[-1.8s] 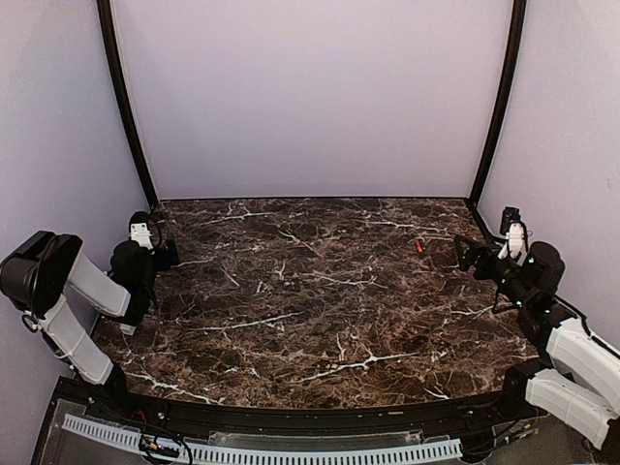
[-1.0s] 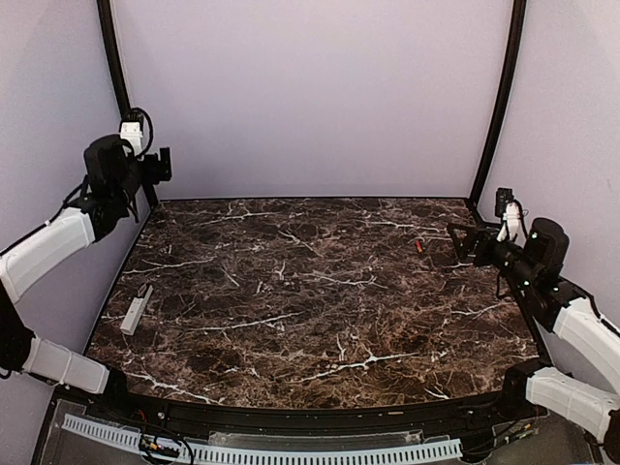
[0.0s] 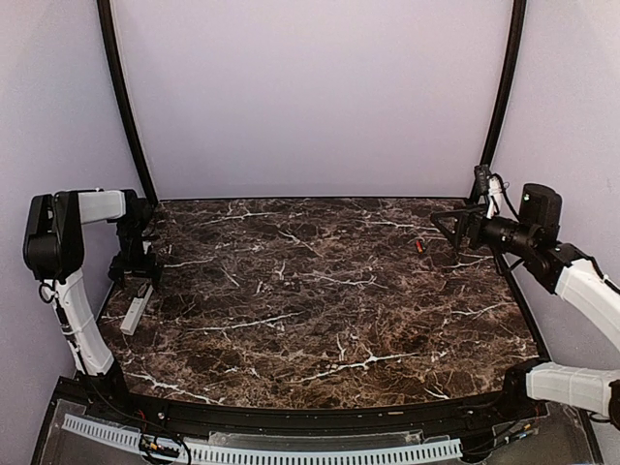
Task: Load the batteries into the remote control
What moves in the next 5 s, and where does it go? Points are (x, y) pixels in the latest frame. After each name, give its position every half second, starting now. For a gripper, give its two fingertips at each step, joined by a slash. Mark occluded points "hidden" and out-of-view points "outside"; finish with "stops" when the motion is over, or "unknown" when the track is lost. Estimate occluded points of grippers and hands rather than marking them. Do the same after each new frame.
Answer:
white remote control: (137, 309) (144, 315) (167, 290) (229, 231) (268, 191) (270, 187) (277, 184) (283, 180) (280, 166) (274, 148) (269, 138)
white battery cover: (134, 316) (143, 322) (165, 297) (231, 242) (274, 205) (277, 202) (286, 197) (294, 192) (293, 176) (289, 156) (285, 147)
robot's left gripper: (125, 288)/(158, 291) (146, 300)/(153, 300) (169, 273)/(178, 272) (239, 151)/(243, 152) (266, 163)/(265, 167) (264, 157)/(261, 163) (270, 183)/(271, 198) (287, 178)/(287, 185) (288, 175)/(288, 181) (275, 148)/(274, 147) (271, 140)/(268, 137)
robot's right gripper: (432, 217)/(454, 211) (430, 212)/(452, 204) (432, 200)/(453, 193) (357, 194)/(369, 177) (273, 223)/(276, 202) (273, 224)/(274, 217) (290, 202)/(293, 194) (294, 215)/(297, 205) (296, 212)/(298, 202) (311, 192)/(328, 138) (285, 183)/(297, 142)

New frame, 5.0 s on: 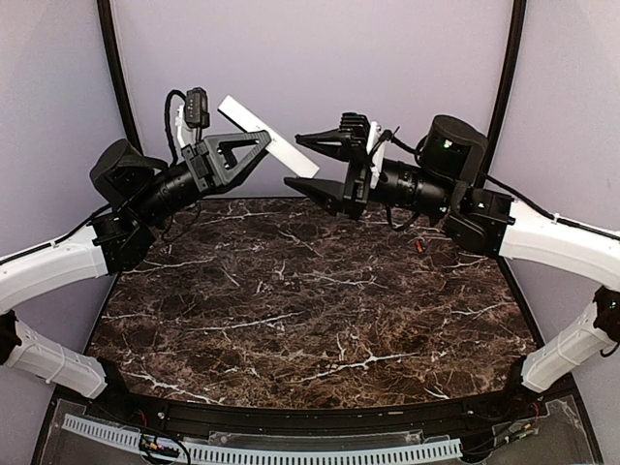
white remote control: (268, 138) (266, 130) (267, 131) (267, 133) (268, 134) (267, 136) (265, 138) (266, 145) (272, 149) (276, 149) (280, 157)
white battery cover: (285, 146) (283, 135) (284, 136) (285, 139) (285, 139) (284, 140) (281, 141) (283, 150) (289, 155) (293, 153) (297, 160)
robot's right gripper: (285, 180)/(296, 142) (290, 153)/(297, 136) (285, 188)/(301, 139) (279, 179)/(294, 137) (275, 171)/(289, 135) (277, 153)/(285, 137) (274, 157)/(281, 142) (268, 182)/(293, 126) (273, 181)/(287, 137) (283, 161)/(288, 145) (299, 179)/(306, 159)

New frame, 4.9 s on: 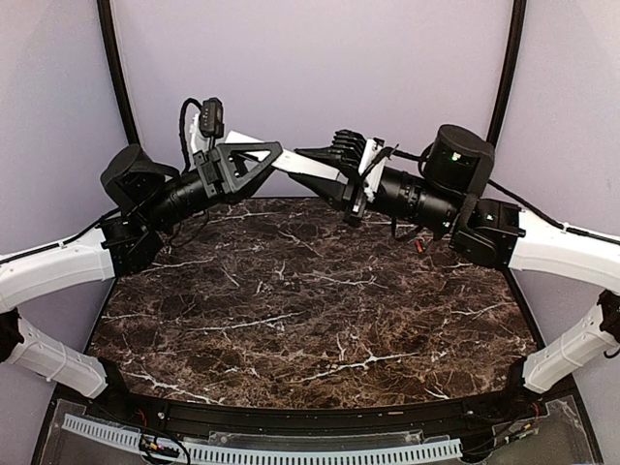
white remote control: (282, 158) (275, 154) (269, 151) (268, 148) (269, 149) (268, 146) (268, 137) (269, 131) (271, 131) (274, 135) (266, 130)
white battery cover: (298, 161) (293, 157) (288, 154) (287, 152) (287, 153) (286, 150) (285, 141) (285, 135) (287, 136) (292, 139) (285, 134)
robot's left gripper: (281, 150)/(277, 145) (278, 153)/(275, 148) (270, 142)/(267, 138) (269, 140)/(266, 136) (270, 141)/(266, 137) (271, 142)/(267, 137) (271, 139)/(263, 129) (280, 138)/(276, 131) (281, 136)/(278, 131) (283, 139)/(279, 133) (275, 132)/(272, 127)
robot's right gripper: (291, 174)/(298, 155) (304, 183)/(310, 166) (319, 194)/(331, 164) (297, 203)/(312, 159) (287, 190)/(304, 144) (288, 168)/(294, 151) (285, 154)/(293, 139) (283, 152)/(291, 138) (281, 169)/(296, 138) (295, 159)/(303, 142) (312, 179)/(324, 151)

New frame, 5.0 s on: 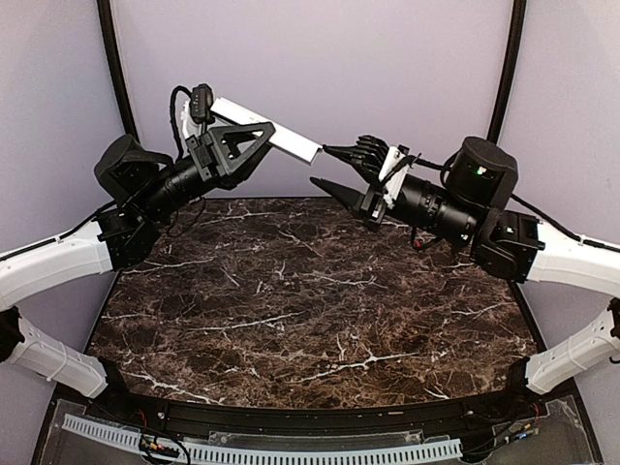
white remote control: (265, 130) (264, 130) (263, 130) (262, 129) (253, 130) (234, 131) (223, 138) (226, 148) (234, 166) (245, 201) (252, 227)
white battery cover: (285, 134) (284, 134) (283, 133) (282, 130) (296, 147) (334, 198) (361, 256) (366, 295) (370, 299) stops
robot's left gripper: (275, 132)/(272, 127) (275, 133)/(272, 128) (272, 130)/(269, 125) (273, 132)/(270, 127) (272, 134)/(269, 130) (265, 147)/(266, 144) (232, 137)/(232, 136) (233, 146)/(234, 146) (243, 161)/(245, 164) (260, 205)/(257, 219) (270, 228)/(266, 244)
robot's right gripper: (312, 179)/(324, 151) (318, 171)/(328, 150) (316, 154)/(323, 139) (315, 150)/(317, 145) (320, 137)/(321, 136) (364, 122)/(364, 122) (383, 271)/(384, 272) (391, 309)/(394, 312) (382, 255)/(409, 266) (320, 224)/(323, 185) (276, 258)/(277, 230)

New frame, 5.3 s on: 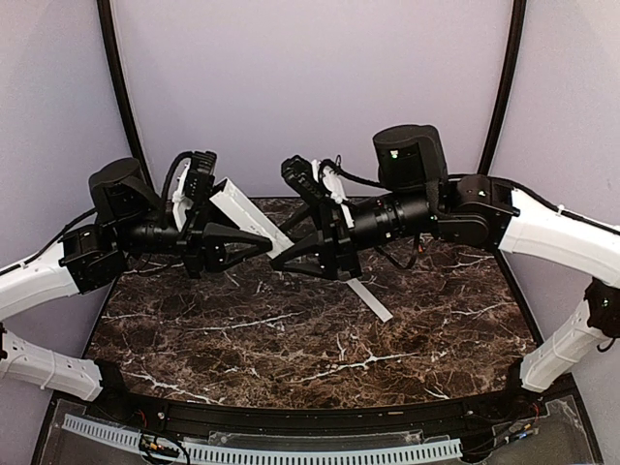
white remote control: (257, 224) (271, 225) (306, 282) (329, 322) stops
robot's left gripper: (274, 227)/(270, 243) (274, 203)/(274, 244) (203, 177)/(237, 178) (185, 191)/(219, 183) (183, 191)/(218, 182) (184, 191)/(219, 184) (184, 193)/(221, 189) (190, 198)/(228, 195) stops
robot's right gripper: (272, 265)/(272, 241) (277, 255)/(280, 242) (321, 315)/(329, 308) (335, 335)/(344, 329) (329, 340)/(346, 328) (355, 251)/(367, 247) (418, 241)/(424, 240) (423, 237)/(427, 237) (423, 242)/(425, 242) (427, 242)/(430, 242) (429, 241)/(431, 241)

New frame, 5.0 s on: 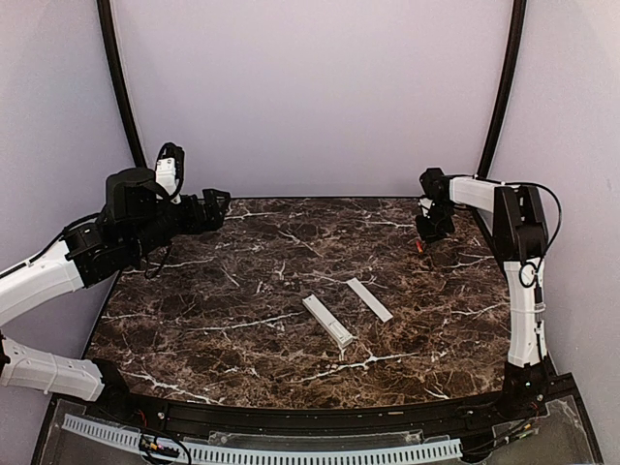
white remote control: (328, 323) (328, 323) (328, 323) (328, 323) (328, 323) (328, 323) (333, 329) (338, 337) stops
small red battery: (419, 246) (419, 246) (419, 246) hidden hidden hidden hidden (419, 246) (415, 252) (396, 276) hidden
robot's left gripper: (191, 199)/(229, 196) (190, 199)/(228, 196) (226, 212)/(259, 224) (289, 252)/(291, 293) (327, 284)/(311, 319) (338, 307)/(319, 336) (341, 320)/(330, 337) (351, 341)/(343, 352) (364, 341)/(348, 366) (306, 293)/(303, 322) (268, 281)/(290, 296)
robot's right gripper: (429, 241)/(431, 241) (430, 242)/(432, 242) (436, 226)/(437, 226) (417, 231)/(418, 231) (406, 248)/(407, 248) (410, 246)/(411, 246) (415, 244)/(416, 244) (420, 241)/(421, 241) (420, 246)/(421, 245) (379, 280)/(380, 279) (347, 322)/(348, 321)

